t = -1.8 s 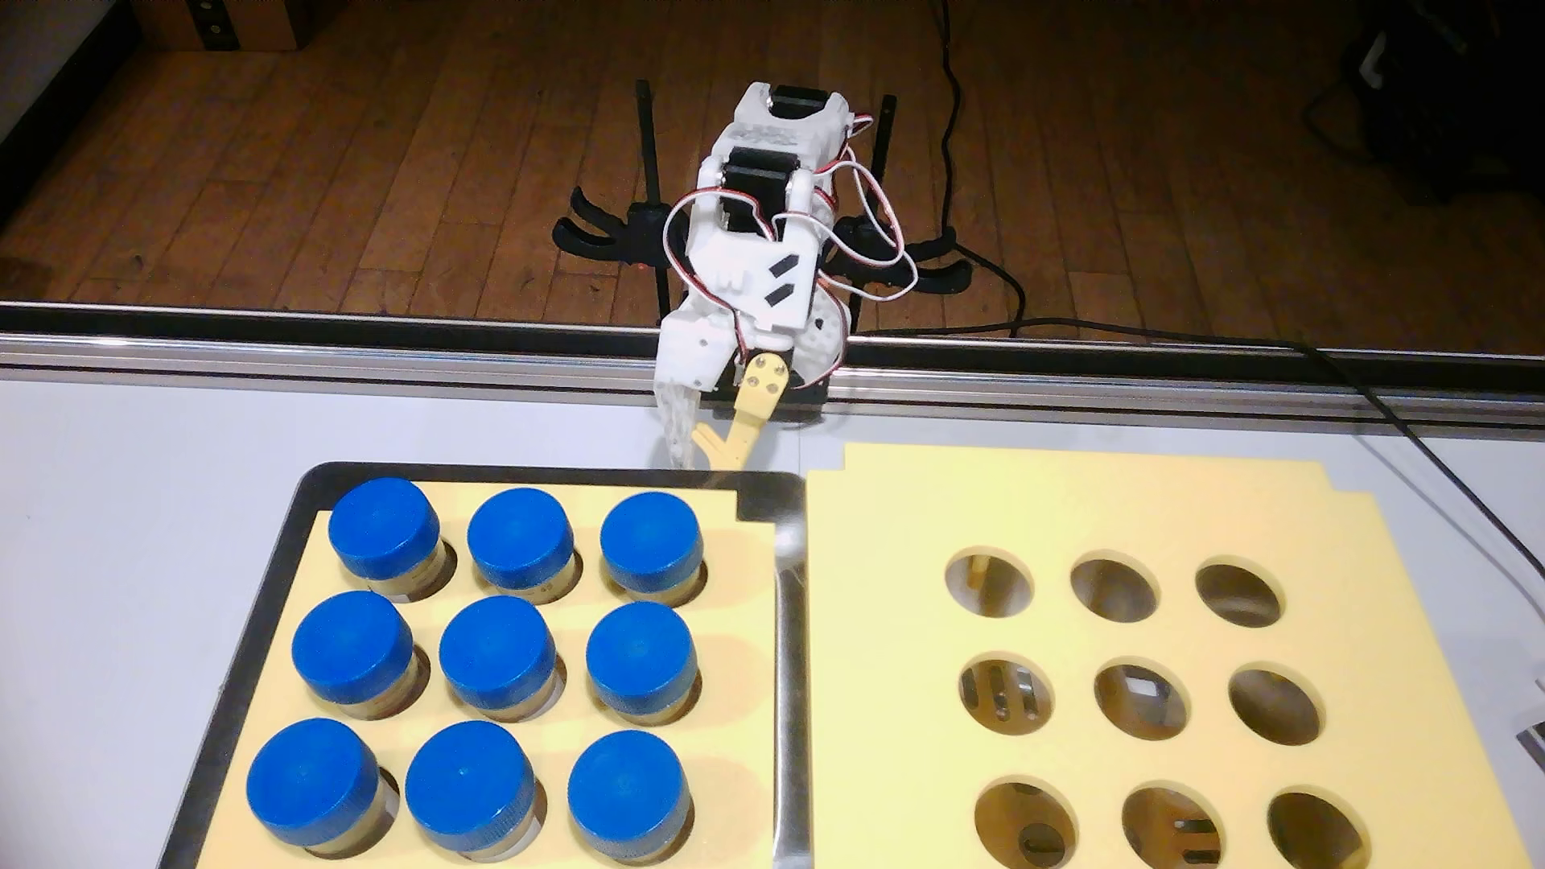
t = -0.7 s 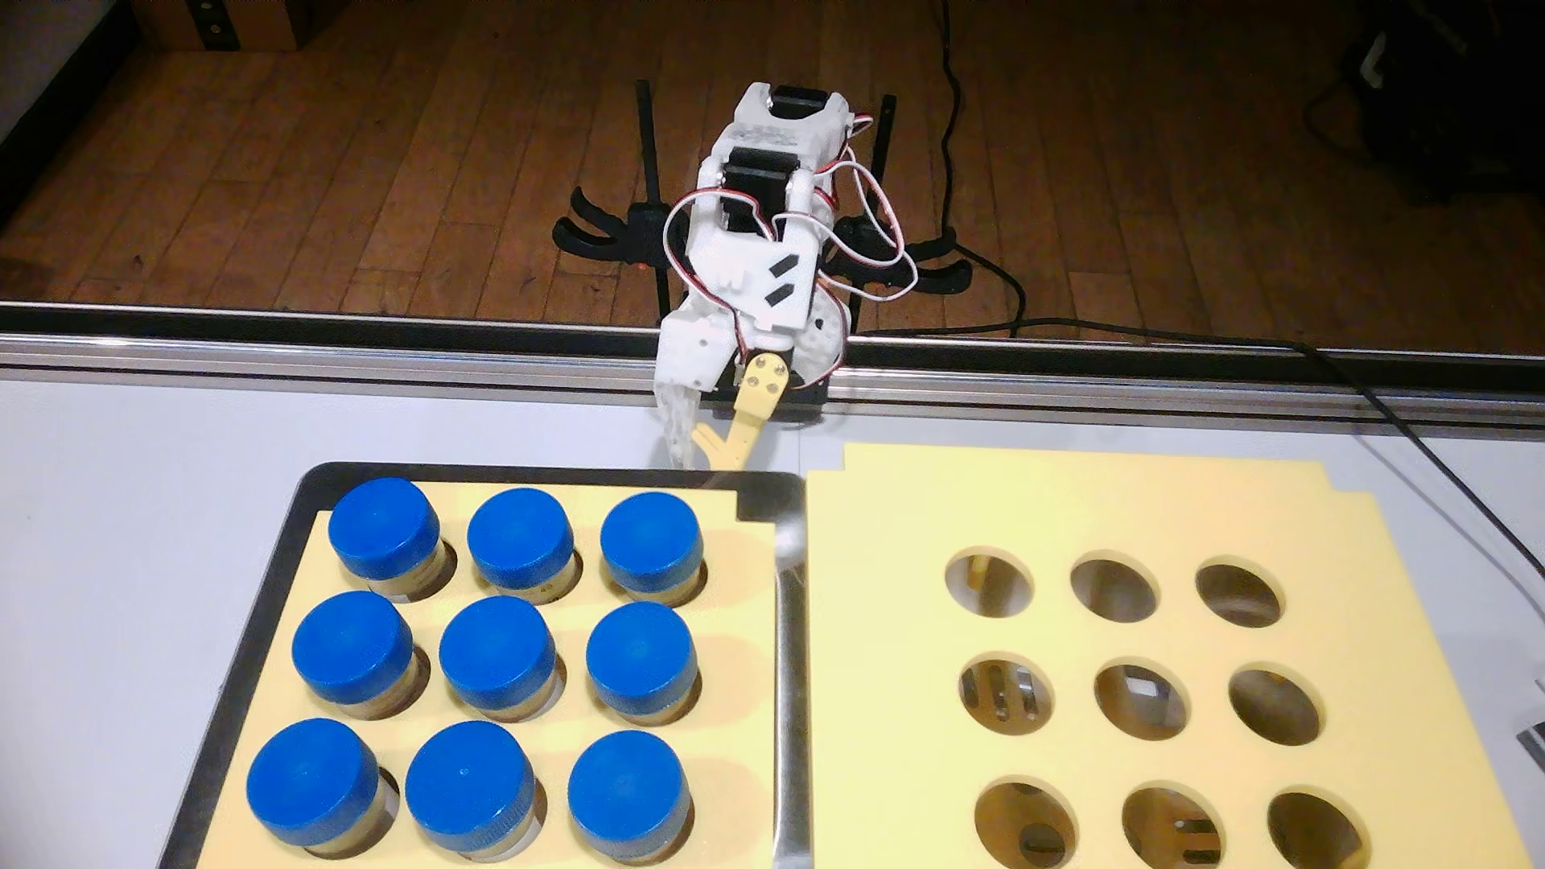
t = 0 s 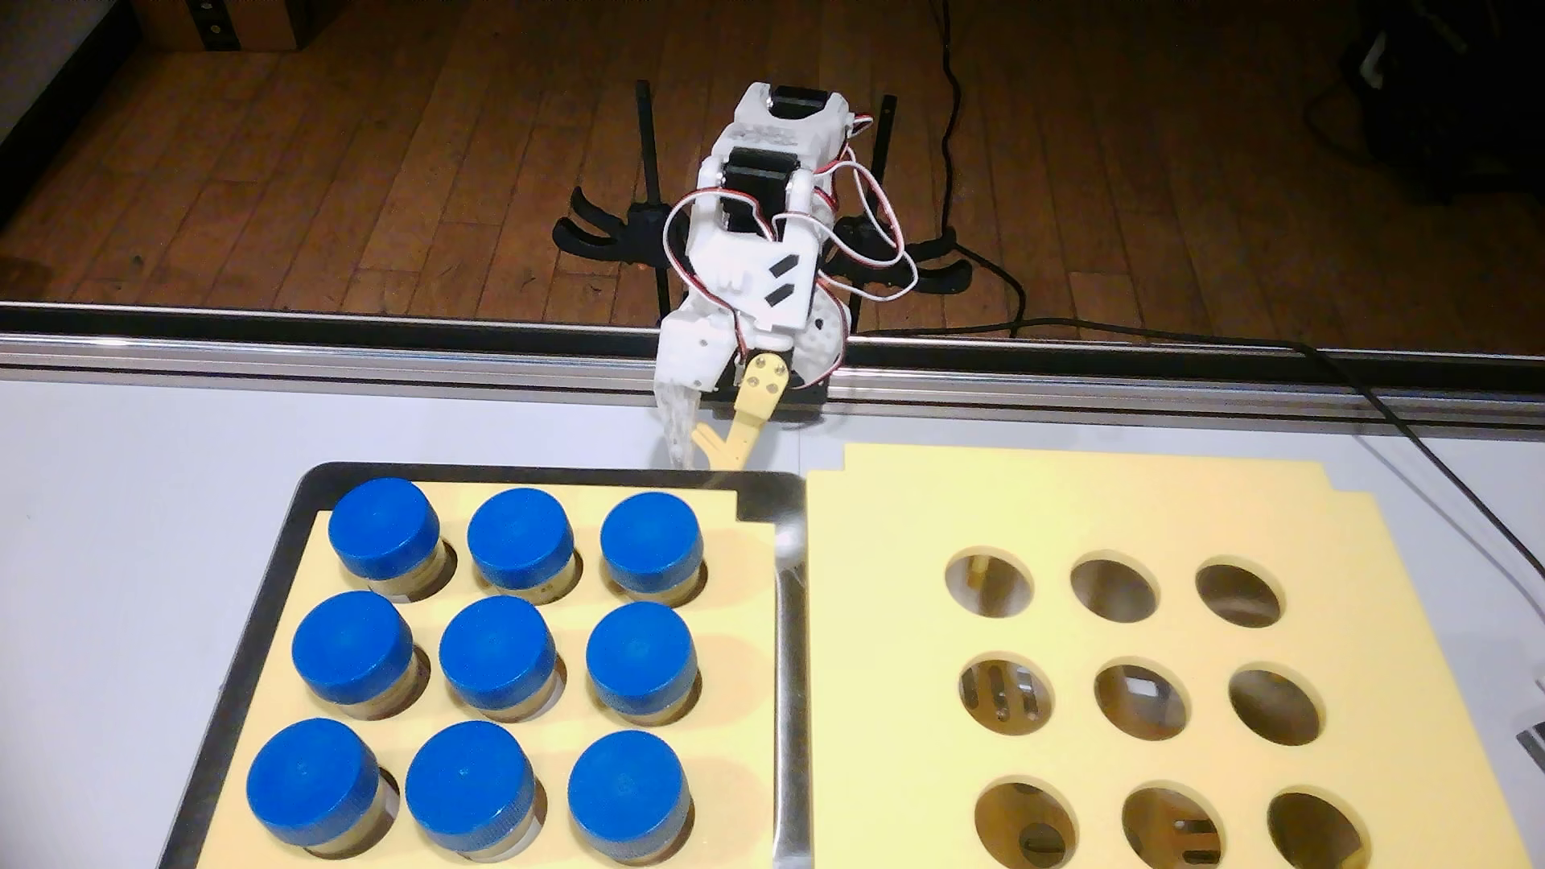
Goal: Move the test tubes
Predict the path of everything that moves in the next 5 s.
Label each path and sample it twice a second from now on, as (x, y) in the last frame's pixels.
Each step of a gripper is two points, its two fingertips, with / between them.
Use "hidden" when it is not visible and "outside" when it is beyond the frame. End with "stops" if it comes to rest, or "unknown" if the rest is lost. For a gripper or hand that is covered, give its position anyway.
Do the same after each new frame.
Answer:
blue-capped test tube: (654, 553) (654, 553) (654, 553) (654, 553) (654, 553) (654, 553) (654, 553) (614, 485) hidden hidden hidden
white and yellow gripper: (681, 468)/(722, 478) (679, 468)/(720, 478) (609, 396)/(626, 413) (576, 381)/(670, 416) (588, 486)/(768, 524) (588, 565)/(748, 602) (587, 568)/(722, 613) (550, 393)/(698, 435) outside outside (507, 424)/(596, 475)

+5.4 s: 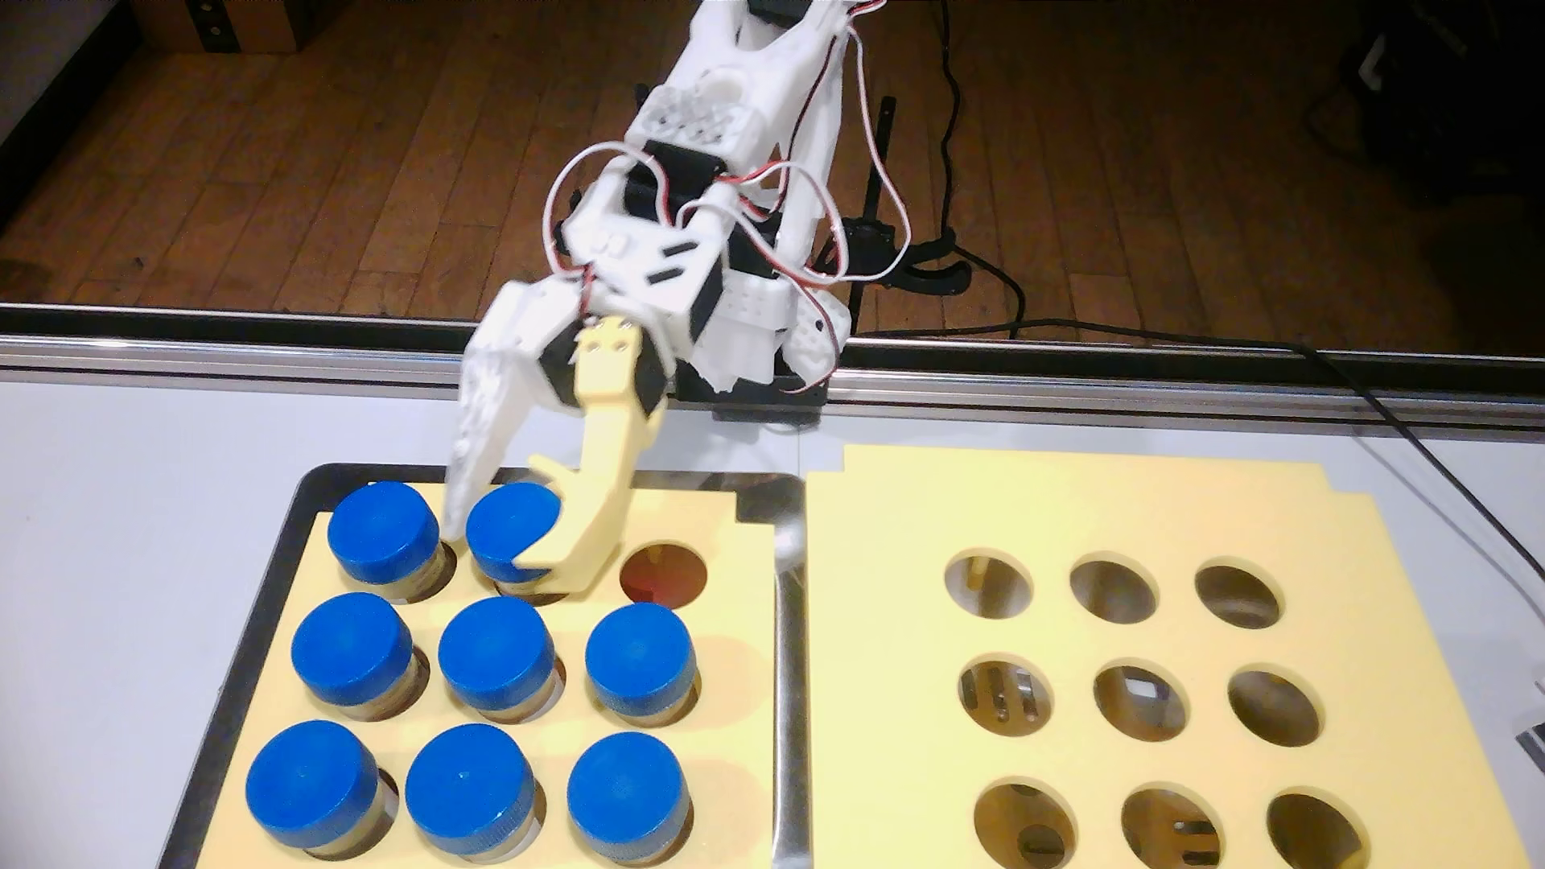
blue-capped test tube: (526, 548) (525, 540) (534, 418) (718, 235) (996, 276) (1052, 405) (1109, 534) (1123, 563) stops
white and yellow gripper: (451, 536)/(529, 589) (454, 540)/(520, 587) (453, 380)/(526, 425) (632, 133)/(731, 170) (935, 203)/(1037, 219) (1003, 384)/(1096, 391) (1070, 565)/(1154, 564) (1084, 603)/(1235, 547) (720, 444)/(903, 429) (382, 419)/(530, 477) (317, 513)/(406, 572)

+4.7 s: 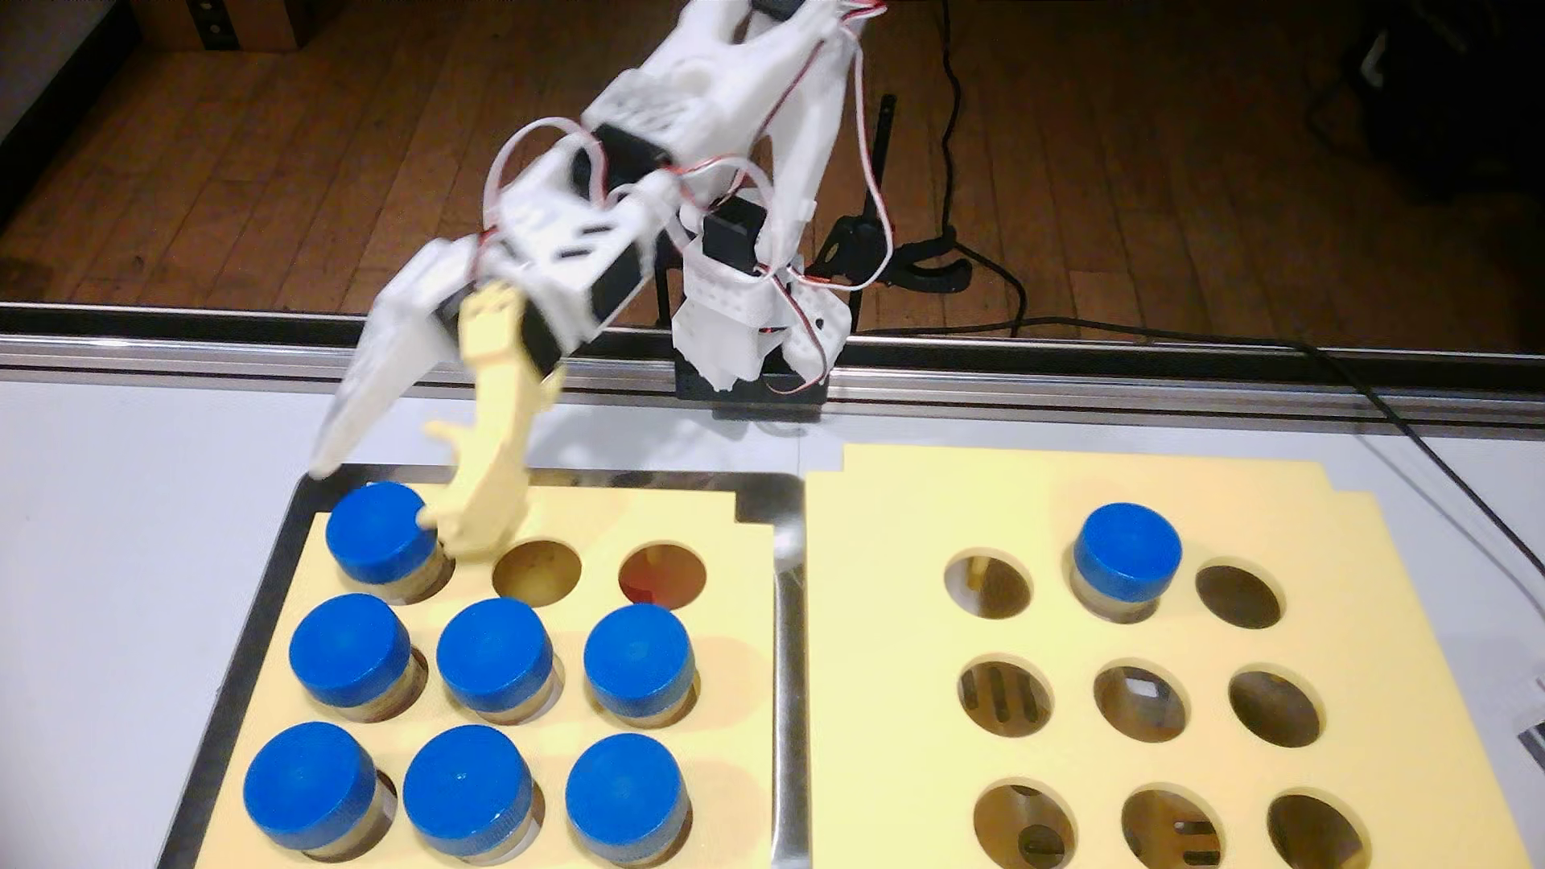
blue-capped test tube: (391, 543) (389, 543) (373, 499) (470, 165) (804, 278) (983, 424) (994, 536) (995, 562) stops
white and yellow gripper: (319, 473)/(444, 550) (317, 539)/(380, 587) (283, 448)/(330, 499) outside (814, 266)/(920, 285) (929, 383)/(1036, 389) (949, 560)/(1041, 566) (758, 479)/(934, 484) (543, 449)/(734, 490) (546, 630)/(708, 670) (561, 668)/(661, 702)

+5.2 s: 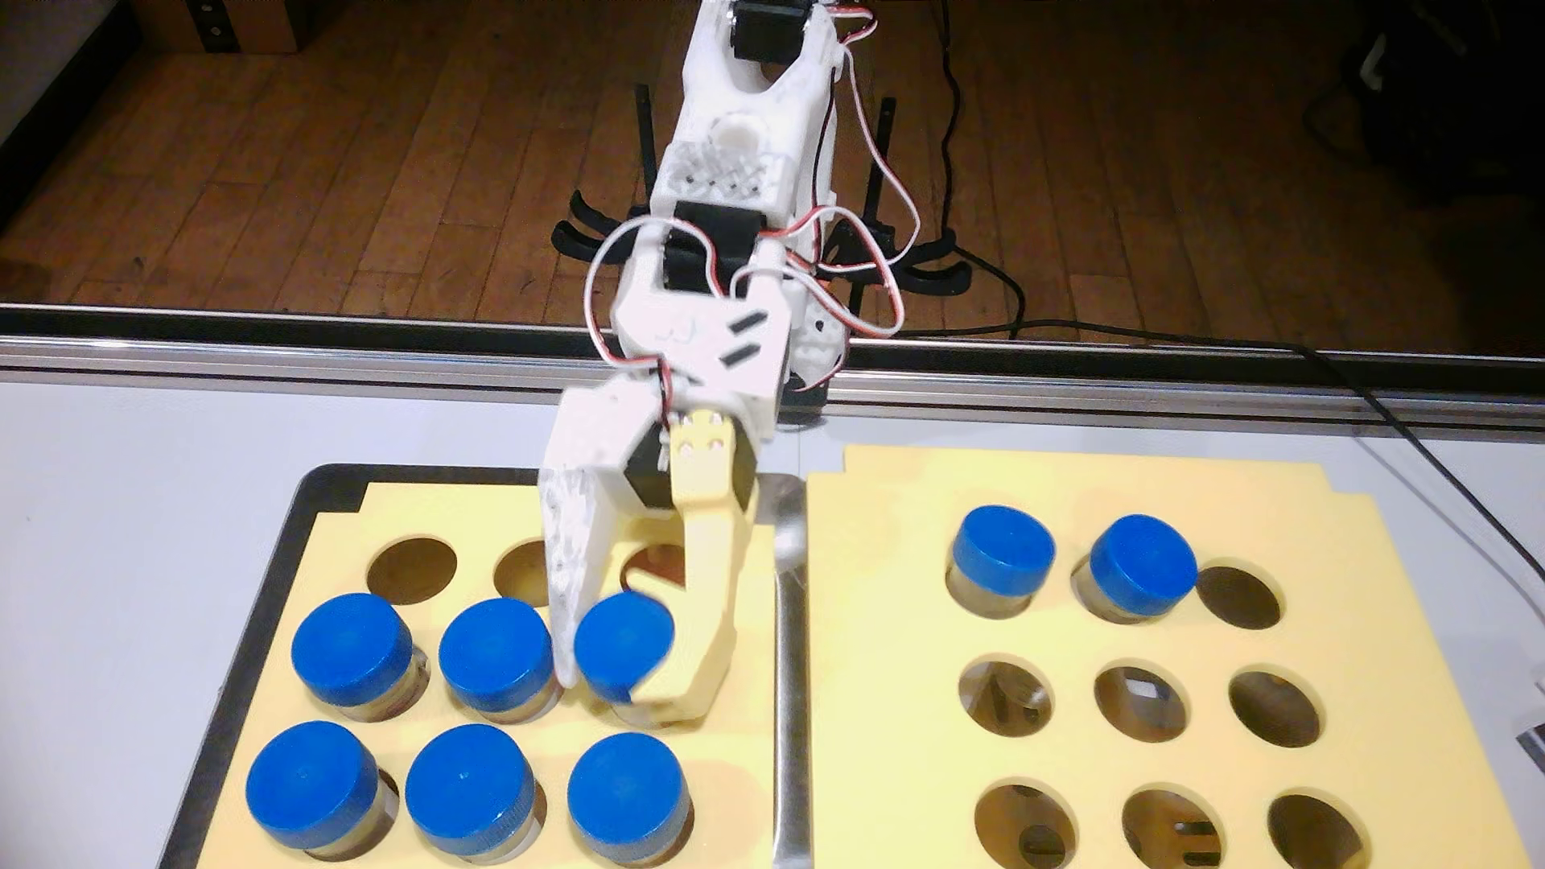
blue-capped test tube: (633, 661) (711, 348) (983, 315) (1342, 579) (1310, 669) (1307, 684) stops
blue-capped test tube: (500, 661) (500, 661) (500, 661) (500, 661) (500, 661) (500, 661) (500, 661) (500, 661) (500, 661) (497, 645) (509, 157)
white and yellow gripper: (567, 683)/(642, 714) outside outside (1361, 548)/(1453, 526) (1267, 702)/(1383, 675) (1086, 666)/(1295, 632) (671, 527)/(859, 568) (434, 518)/(579, 598) (422, 642)/(558, 702) (422, 645)/(490, 690) outside

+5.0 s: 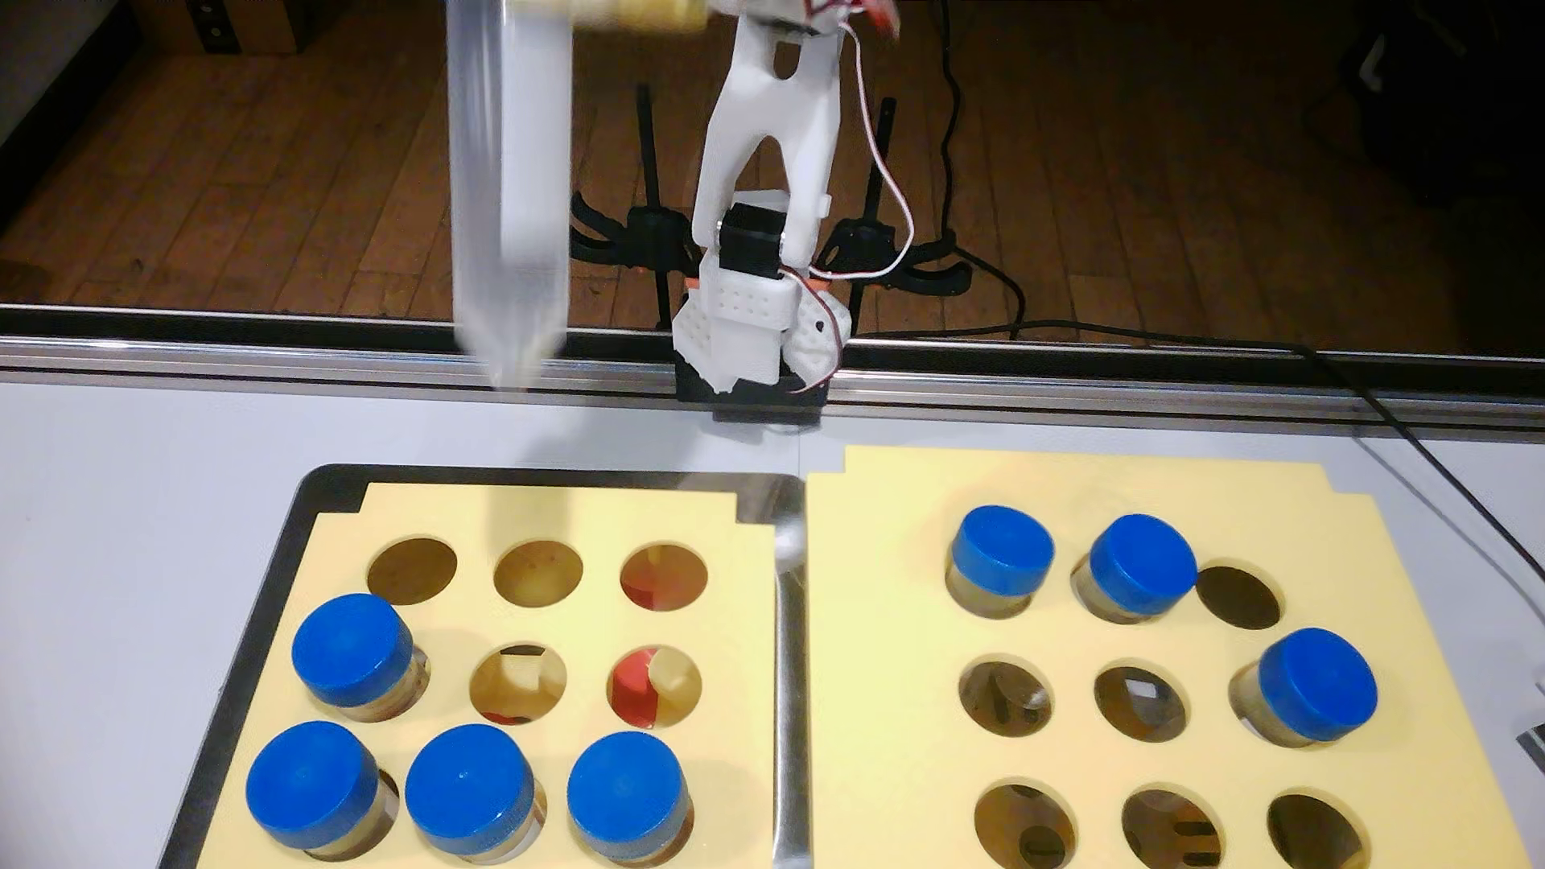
blue-capped test tube: (509, 157) (1123, 454) (1151, 591) (1185, 582) (1164, 663) (1164, 686) stops
blue-capped test tube: (360, 659) (360, 659) (360, 659) (360, 659) (360, 659) (360, 659) (360, 659) (360, 659) (355, 653) (355, 542) (521, 217)
white and yellow gripper: outside (1062, 352)/(1190, 362) (1113, 548)/(1238, 541) (1151, 558)/(1267, 538) (1153, 685)/(1291, 656) (945, 654)/(1091, 645) (571, 544)/(709, 586) (319, 545)/(446, 621) (270, 642)/(370, 714) (274, 510)/(332, 559) (459, 90)/(517, 113)

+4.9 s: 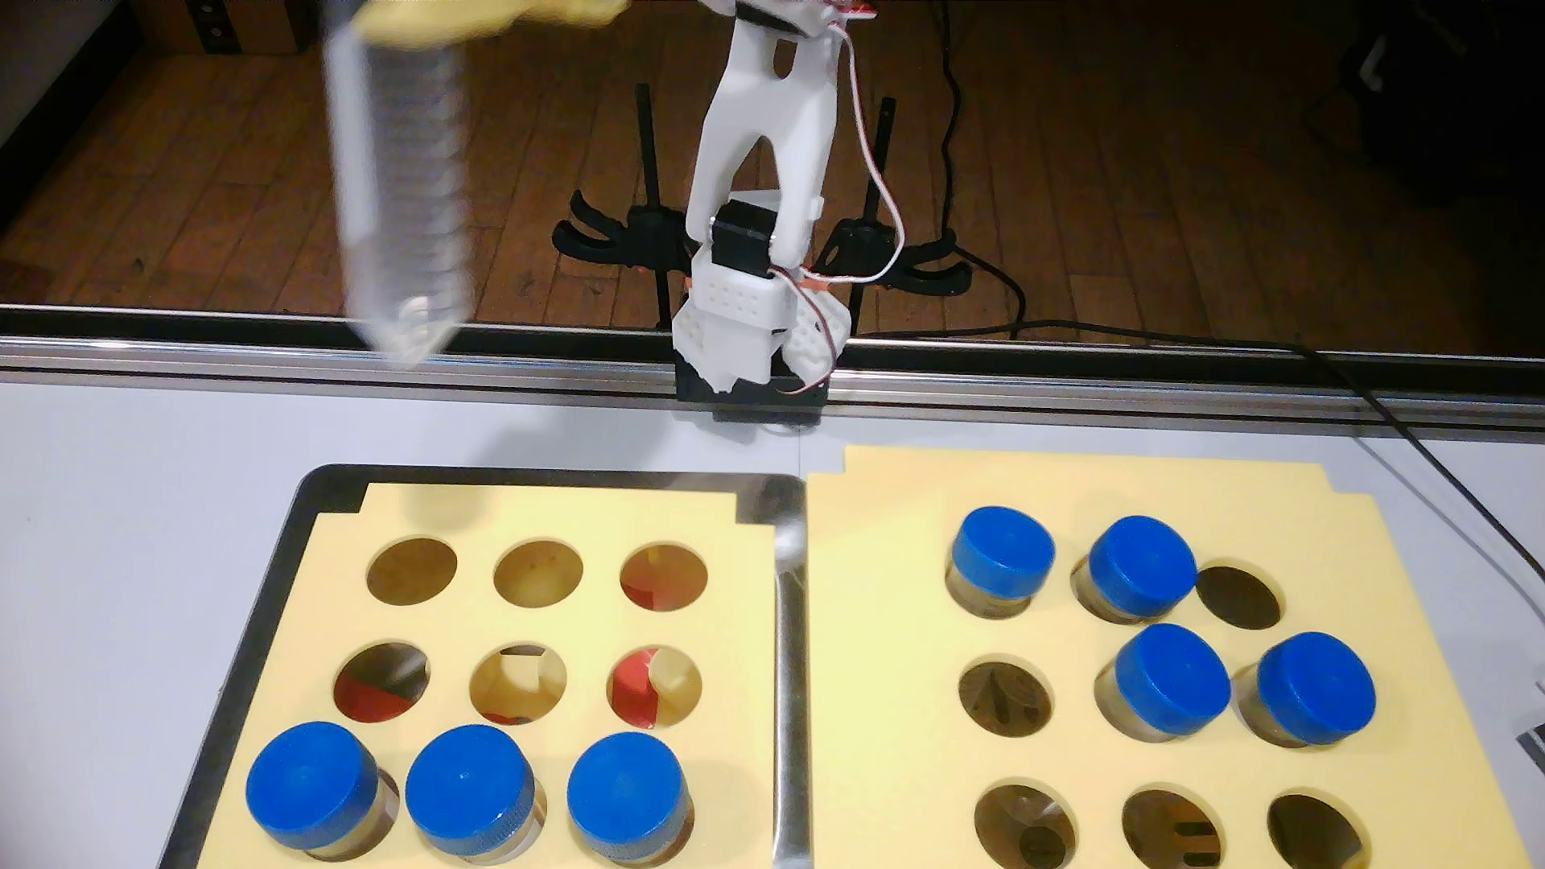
blue-capped test tube: (396, 150) (1024, 488) (1023, 567) (1022, 647) (1021, 678) stops
blue-capped test tube: (630, 799) (630, 799) (630, 799) (630, 799) (630, 799) (630, 799) (630, 799) (628, 797) (606, 618) (1137, 502) (1340, 705)
white and yellow gripper: (326, 0)/(367, 31) (990, 449)/(1115, 439) (965, 546)/(1111, 534) (940, 642)/(1107, 628) (845, 705)/(1025, 700) (705, 745)/(892, 757) (565, 785)/(758, 813) (553, 823)/(645, 852) (500, 531)/(608, 555) (1077, 407)/(1209, 415) (1321, 673)/(1441, 647)

